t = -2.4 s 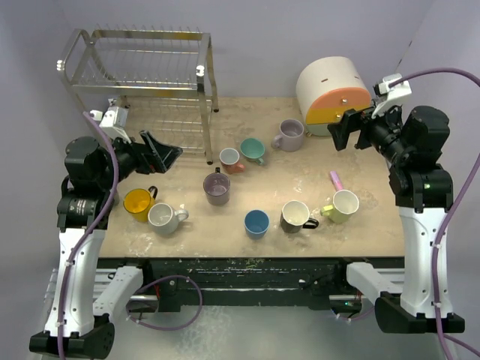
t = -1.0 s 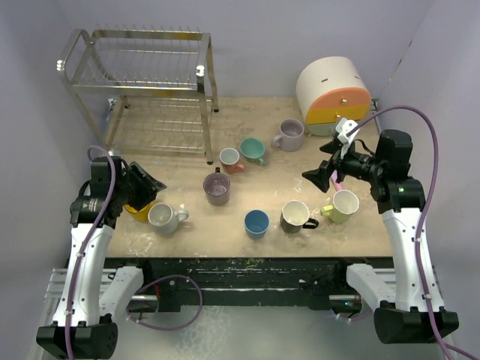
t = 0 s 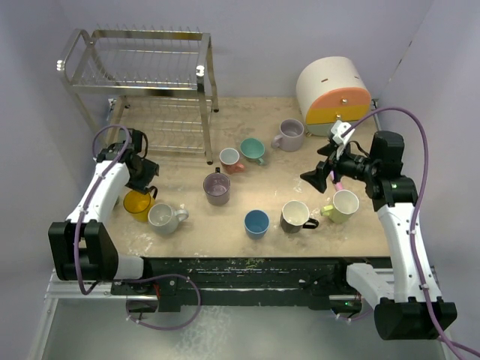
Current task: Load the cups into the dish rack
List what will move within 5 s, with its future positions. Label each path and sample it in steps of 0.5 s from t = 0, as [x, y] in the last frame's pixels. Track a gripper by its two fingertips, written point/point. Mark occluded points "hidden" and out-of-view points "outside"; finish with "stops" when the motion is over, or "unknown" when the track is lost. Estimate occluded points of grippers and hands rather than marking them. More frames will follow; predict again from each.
yellow mug with black handle: [140, 204] [140, 202] [140, 200] [141, 197] [154, 178] [175, 176] [184, 176] stops
robot's left gripper: [150, 189]/[156, 176] [136, 190]/[145, 177] [136, 192]/[146, 183] [149, 188]/[149, 188] [163, 173]/[163, 173] [183, 176]/[183, 176] [188, 179]/[192, 183] [176, 163]/[197, 177] [168, 176]/[189, 173] [163, 182]/[173, 176] [167, 176]/[174, 171]
robot's right gripper: [301, 174]/[317, 151] [301, 176]/[317, 153] [301, 176]/[317, 153] [300, 181]/[316, 159] [300, 183]/[315, 161] [299, 185]/[314, 164] [298, 188]/[313, 167] [299, 190]/[314, 168] stops

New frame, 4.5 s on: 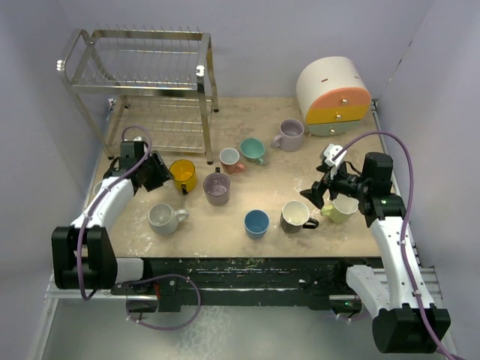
yellow mug with black handle: [184, 176] [182, 176] [177, 170] [182, 171] [241, 189] [285, 189] [299, 182] [306, 177] [308, 172] [306, 169] [305, 167]
robot's left gripper: [163, 183]/[173, 177] [167, 176]/[174, 171] [166, 174]/[167, 174] [163, 164]/[164, 164] [223, 186]/[224, 186] [272, 180]/[273, 180] [280, 178]/[281, 178] [282, 176]/[283, 176] [287, 171]/[289, 171] [288, 167]/[303, 167] [277, 174]/[300, 183]
robot's right gripper: [301, 191]/[316, 169] [301, 191]/[316, 169] [301, 191]/[316, 169] [303, 187]/[316, 161] [308, 175]/[322, 147] [309, 177]/[324, 154] [307, 166]/[320, 153] [302, 165]/[313, 156] [307, 165]/[312, 161] [312, 163]/[313, 163] [313, 158]/[314, 157]

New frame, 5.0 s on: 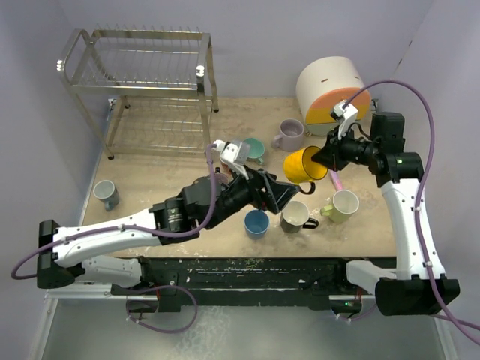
yellow mug with black handle: [305, 166] [304, 154] [302, 142] [301, 135] [301, 137] [299, 137] [279, 141] [244, 146] [203, 146] [172, 141] [167, 134]
robot's left gripper: [278, 175]/[299, 186] [291, 182]/[297, 198] [306, 174]/[307, 191] [319, 164]/[318, 173] [320, 160]/[318, 162] [316, 158]/[316, 158] [294, 163]/[293, 164] [259, 165]/[259, 165] [216, 163]/[218, 163] [184, 157]/[186, 156] [177, 153]/[179, 152]
robot's right gripper: [312, 157]/[313, 156] [308, 129]/[308, 128] [303, 115]/[303, 114] [304, 119]/[304, 117] [304, 120]/[304, 119] [304, 120]/[305, 116] [299, 146]/[303, 127] [299, 160]/[306, 138] [298, 177]/[309, 160] [304, 178]/[317, 159] [305, 177]/[319, 158]

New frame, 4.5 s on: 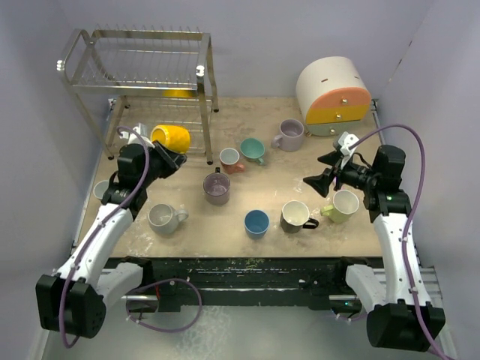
yellow mug with black handle: [170, 140] [166, 134] [162, 128] [156, 121] [147, 114] [137, 110] [135, 107] [135, 103] stops
robot's left gripper: [183, 157]/[185, 156] [176, 153]/[178, 152] [168, 143]/[170, 143] [161, 137]/[164, 137] [151, 127]/[153, 126] [139, 125]/[141, 124] [135, 119]/[137, 119] [133, 114]/[139, 112] [130, 114]/[145, 110] [135, 125]/[151, 121] [142, 137]/[150, 135]

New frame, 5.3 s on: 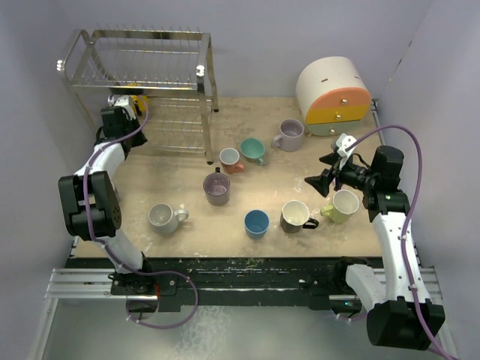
black mug with white interior: [296, 217] [296, 217] [296, 217] [296, 217] [296, 217] [296, 217] [296, 217] [296, 213] [292, 203] [287, 181] [271, 161]
robot's left gripper: [144, 137]/[144, 137] [146, 148]/[146, 148] [144, 162]/[157, 157] [175, 183]/[188, 180] [200, 194]/[210, 194] [196, 189]/[208, 186] [198, 188]/[207, 183] [200, 188]/[206, 185] [201, 190]/[206, 189] [204, 189]/[207, 193] [241, 205]/[240, 216]
robot's right gripper: [305, 178]/[319, 159] [306, 178]/[320, 158] [305, 182]/[317, 161] [310, 182]/[316, 161] [314, 193]/[316, 171] [300, 200]/[296, 177] [293, 200]/[286, 178] [289, 204]/[286, 192] [286, 200]/[286, 199] [291, 166]/[291, 165] [275, 145]/[275, 144]

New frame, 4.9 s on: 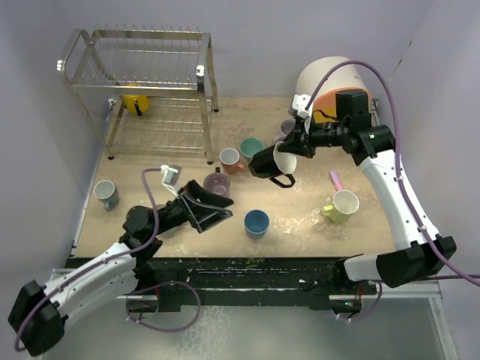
black mug with white interior: [273, 163] [262, 151] [263, 153] [264, 155] [264, 156] [259, 157] [249, 158] [227, 162] [212, 162] [198, 157] [185, 147]
robot's left gripper: [232, 200]/[231, 211] [274, 200]/[274, 219] [284, 181]/[287, 194] [284, 172]/[287, 179] [284, 171]/[286, 173] [284, 175]/[284, 176] [267, 172]/[267, 173] [245, 176]/[245, 177] [223, 178]/[225, 179] [210, 170]/[213, 171] [196, 160]/[199, 160]
robot's right gripper: [278, 147]/[278, 146] [270, 136]/[270, 136] [272, 137]/[272, 137] [273, 142]/[273, 142] [273, 142]/[273, 142] [274, 147]/[274, 144] [285, 160]/[285, 142] [289, 165]/[291, 144] [302, 167]/[307, 149] stops

